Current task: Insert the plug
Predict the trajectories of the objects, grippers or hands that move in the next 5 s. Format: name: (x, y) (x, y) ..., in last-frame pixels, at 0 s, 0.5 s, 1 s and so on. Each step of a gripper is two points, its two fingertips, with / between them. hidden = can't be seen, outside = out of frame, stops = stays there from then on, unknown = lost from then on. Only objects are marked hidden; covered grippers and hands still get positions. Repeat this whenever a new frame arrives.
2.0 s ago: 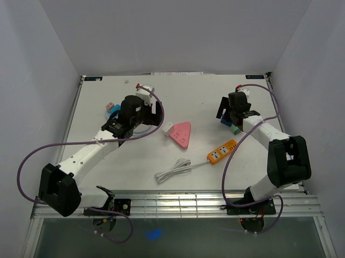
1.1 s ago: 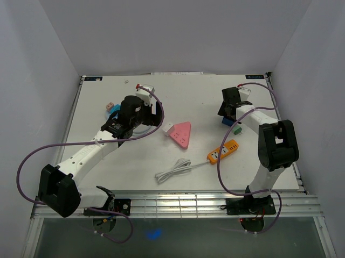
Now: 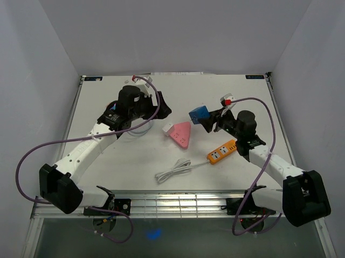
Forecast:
blue cube adapter: (199, 115) (185, 118) (180, 118) (177, 118) (176, 118) (176, 118) (176, 117) (175, 118) (174, 118) (175, 122) (176, 124)
robot's left gripper: (155, 110)/(170, 110) (165, 106)/(178, 98) (164, 116)/(176, 105) (166, 122)/(175, 107) (168, 121)/(176, 104) (168, 122)/(176, 107) (169, 120)/(176, 108) (169, 120)/(174, 110) (166, 119)/(172, 111) (170, 122)/(174, 116) (171, 123)/(174, 118)
robot's right gripper: (199, 119)/(207, 113) (186, 124)/(193, 114) (181, 126)/(188, 114) (178, 127)/(184, 114) (178, 126)/(184, 114) (176, 127)/(182, 114) (176, 124)/(182, 112) (175, 127)/(182, 112) (179, 126)/(191, 109) (177, 126)/(186, 109) (174, 129)/(182, 112)

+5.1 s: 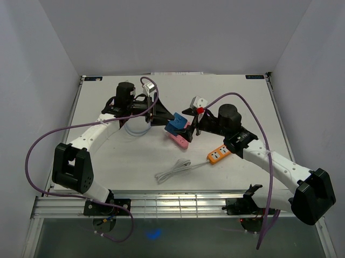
blue cube adapter: (176, 124) (176, 123) (179, 126) (183, 130) (183, 135) stops
robot's left gripper: (171, 123)/(174, 118) (171, 122)/(174, 117) (162, 118)/(169, 112) (151, 115)/(161, 110) (148, 119)/(159, 115) (149, 119)/(160, 115) (150, 119)/(160, 116) (151, 121)/(162, 118) (154, 123)/(164, 120) (156, 127)/(166, 123) (156, 128)/(166, 125)
robot's right gripper: (174, 130)/(181, 112) (173, 128)/(178, 115) (178, 128)/(184, 117) (180, 133)/(187, 123) (179, 140)/(186, 131) (179, 139)/(186, 130) stops

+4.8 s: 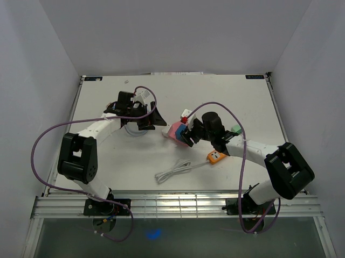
blue cube adapter: (183, 133) (182, 134) (181, 134) (177, 134) (174, 134) (171, 134) (171, 134) (170, 132) (167, 130) (165, 127) (165, 126)
pink triangular power socket: (179, 132) (179, 133) (178, 133) (176, 132) (174, 130) (172, 130) (172, 129) (171, 128) (169, 126) (167, 125) (165, 124)
white cube plug: (167, 131) (167, 131) (166, 131) (163, 131) (161, 130) (159, 130) (159, 130) (158, 129) (155, 126) (153, 124) (152, 123)
robot's left gripper: (156, 128)/(166, 124) (156, 128)/(167, 125) (157, 129)/(167, 125) (157, 133)/(168, 129) (156, 134)/(167, 130) (156, 134)/(165, 131) (156, 133)/(164, 131) (156, 133)/(164, 131) (153, 130)/(161, 128) (149, 125)/(161, 121) (149, 124)/(160, 120)
robot's right gripper: (180, 138)/(186, 128) (179, 139)/(185, 129) (177, 140)/(183, 129) (173, 139)/(179, 129) (170, 140)/(177, 129) (168, 139)/(176, 129) (167, 139)/(175, 129) (167, 139)/(175, 129) (164, 136)/(173, 127) (163, 134)/(172, 125) (161, 132)/(169, 124)

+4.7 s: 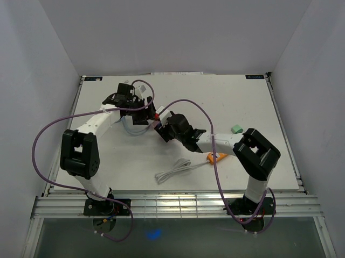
robot's left gripper: (149, 123)/(160, 120) (150, 127)/(161, 124) (152, 126)/(160, 123) (156, 113)/(160, 112) (164, 128)/(167, 127) (163, 117)/(166, 116) (164, 130)/(166, 129) (164, 130)/(166, 129) (163, 130)/(166, 129) (163, 129)/(165, 128) (159, 121)/(162, 120)
robot's right gripper: (162, 133)/(170, 124) (160, 132)/(169, 123) (161, 132)/(169, 123) (161, 132)/(169, 123) (162, 133)/(170, 124) (162, 132)/(170, 124) (162, 133)/(171, 124) (163, 133)/(171, 124) (169, 145)/(180, 134) (175, 142)/(184, 134) (198, 131)/(209, 129)

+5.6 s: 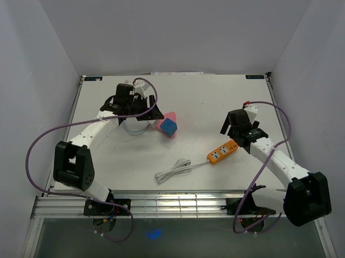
robot's right gripper: (227, 129)/(244, 135) (236, 129)/(250, 138) (233, 123)/(247, 133) (233, 122)/(244, 130) (232, 124)/(242, 131) (230, 123)/(244, 131) (224, 119)/(239, 122) (225, 121)/(240, 124) (226, 122)/(239, 126) (226, 124)/(237, 127) (225, 126)/(240, 130)

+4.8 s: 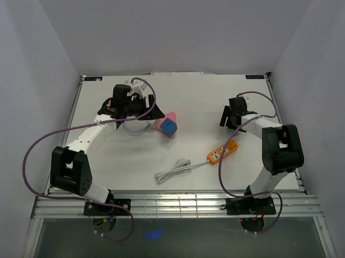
green plug: (231, 131) (231, 130) (231, 130) (230, 131) (224, 119) (218, 120) (216, 118) (215, 120) (215, 119) (214, 119) (205, 131)
robot's left gripper: (155, 116)/(164, 116) (155, 116)/(164, 116) (155, 116)/(165, 116) (155, 118)/(166, 118) (146, 112)/(160, 111) (168, 117)/(181, 122) (192, 125)/(205, 133) (202, 119)/(214, 126) (210, 117)/(220, 124) (212, 119)/(217, 122) (204, 132)/(208, 136)
robot's right gripper: (225, 125)/(239, 128) (226, 127)/(240, 132) (228, 127)/(237, 131) (226, 126)/(235, 129) (221, 110)/(229, 114) (216, 115)/(222, 119) (216, 111)/(221, 116) (214, 112)/(219, 117) (213, 113)/(218, 118) (213, 114)/(217, 118) (211, 116)/(222, 123)

